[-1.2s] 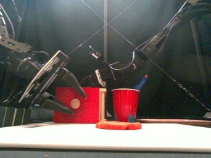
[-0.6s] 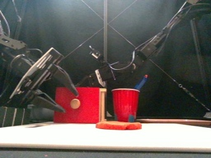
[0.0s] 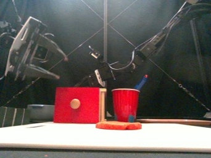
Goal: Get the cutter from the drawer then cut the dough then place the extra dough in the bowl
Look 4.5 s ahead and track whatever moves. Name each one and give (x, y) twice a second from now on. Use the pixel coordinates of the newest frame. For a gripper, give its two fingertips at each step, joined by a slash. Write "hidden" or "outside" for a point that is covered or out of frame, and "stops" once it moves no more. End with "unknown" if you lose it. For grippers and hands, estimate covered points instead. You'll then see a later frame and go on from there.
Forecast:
round metal cutter with handle: hidden hidden hidden hidden hidden hidden (81, 75) (111, 82) (152, 94) (160, 108)
robot's left gripper: (54, 74)/(62, 52) (64, 57)/(62, 41) (64, 53)/(61, 39) (64, 52)/(61, 39) (64, 53)/(61, 39) (63, 55)/(59, 41) (62, 56)/(59, 43) (62, 58)/(59, 45) (64, 59)/(63, 46) (65, 59)/(64, 47)
robot's right gripper: (77, 90)/(78, 90) (75, 77)/(75, 77) (86, 76)/(86, 76) (85, 80)/(88, 84) (82, 87)/(86, 90) (83, 91)/(86, 93) (81, 72)/(82, 73) (111, 52)/(110, 53) (158, 76)/(153, 77) (156, 86)/(150, 89)

